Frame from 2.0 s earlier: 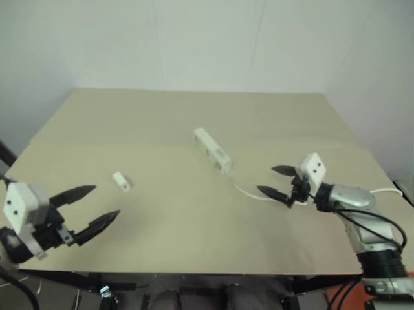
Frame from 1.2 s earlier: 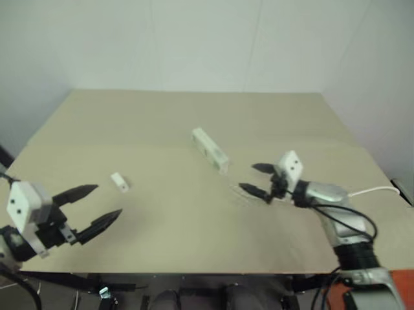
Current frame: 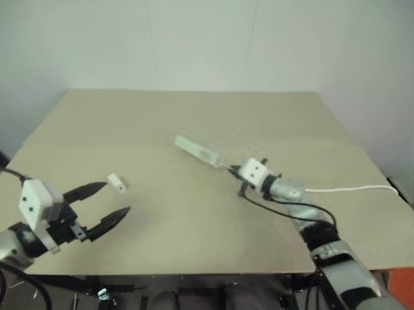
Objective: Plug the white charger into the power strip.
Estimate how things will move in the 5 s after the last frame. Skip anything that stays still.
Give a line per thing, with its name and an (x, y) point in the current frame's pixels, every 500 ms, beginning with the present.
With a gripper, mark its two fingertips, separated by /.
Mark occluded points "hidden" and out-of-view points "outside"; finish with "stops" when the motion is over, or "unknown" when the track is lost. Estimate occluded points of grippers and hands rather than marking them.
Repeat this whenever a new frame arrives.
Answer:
white power strip with blue sockets: (197, 151) (200, 176) (201, 176) (201, 176) (200, 176) (198, 175) (195, 176) (195, 176) (191, 176) (188, 178) (183, 179)
white charger: (117, 183) (115, 185) (116, 184) (115, 185) (116, 184) (114, 185) (111, 186) (111, 187) (108, 188) (104, 190) (99, 192)
left gripper: (107, 183)/(131, 207) (111, 182)/(134, 206) (112, 181)/(134, 205) (113, 180)/(134, 205) (115, 181)/(136, 206) (118, 182)/(137, 207) stops
right gripper: (229, 166)/(227, 170) (234, 187)/(233, 194) (233, 180)/(226, 192) (231, 174)/(219, 189) (223, 173)/(210, 189) (215, 172)/(203, 188) (213, 172)/(201, 189) (214, 173)/(202, 189) (213, 174)/(200, 190) (210, 175)/(197, 194) (206, 175)/(192, 193)

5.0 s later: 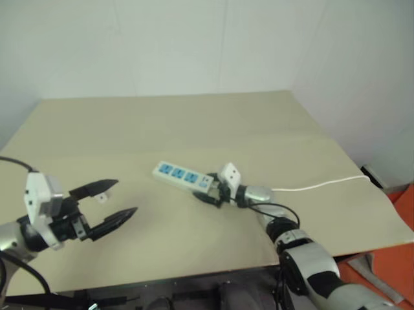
white power strip with blue sockets: (183, 179) (182, 179) (171, 197) (173, 212) (174, 211) (173, 210) (174, 209) (174, 207) (173, 206) (175, 205) (176, 203)
left gripper: (119, 181)/(138, 207) (118, 180)/(137, 207) (118, 180)/(136, 207) (108, 177)/(124, 207) (81, 167)/(83, 200) (95, 166)/(74, 193) (105, 177)/(79, 198) (109, 179)/(86, 196) (109, 178)/(87, 195) (110, 182)/(91, 195) (112, 185)/(96, 196)
right gripper: (206, 175)/(192, 193) (205, 175)/(192, 193) (197, 185)/(192, 211) (197, 197)/(194, 222) (198, 197)/(194, 222) (197, 196)/(193, 221) (197, 195)/(193, 220) (197, 194)/(193, 218) stops

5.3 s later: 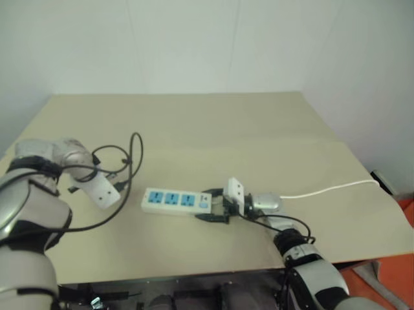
white power strip with blue sockets: (177, 202) (177, 203) (177, 206) (177, 211) stops
white charger: hidden (121, 167) (140, 148) (157, 140) (167, 175) (179, 189) (183, 197) (186, 204) stops
left gripper: (113, 187)/(98, 196) (123, 168)/(113, 176) (150, 143)/(147, 154) (163, 126)/(166, 138) (176, 163)/(177, 173) (188, 179)/(187, 189) (192, 187)/(191, 196) (195, 195)/(195, 204) (196, 198)/(196, 207) (196, 195)/(197, 204) (195, 194)/(196, 203)
right gripper: (201, 192)/(195, 216) (202, 192)/(195, 216) (201, 194)/(196, 219) (201, 197)/(197, 222) stops

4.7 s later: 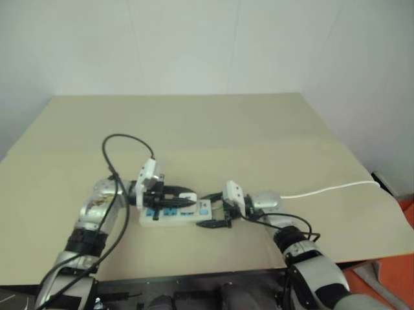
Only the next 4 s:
left gripper: (196, 193)/(197, 202) (195, 194)/(196, 204) (194, 196)/(194, 206) (193, 198)/(193, 207) (191, 200)/(192, 209) (188, 198)/(188, 220) (176, 190)/(176, 218) (158, 186)/(157, 217) (148, 185)/(149, 216)
right gripper: (200, 199)/(196, 224) (199, 199)/(196, 224) (199, 198)/(195, 224) (199, 198)/(195, 224) (198, 199)/(194, 225) (197, 199)/(193, 224) (202, 197)/(200, 223) (211, 195)/(211, 222) (219, 194)/(219, 220)

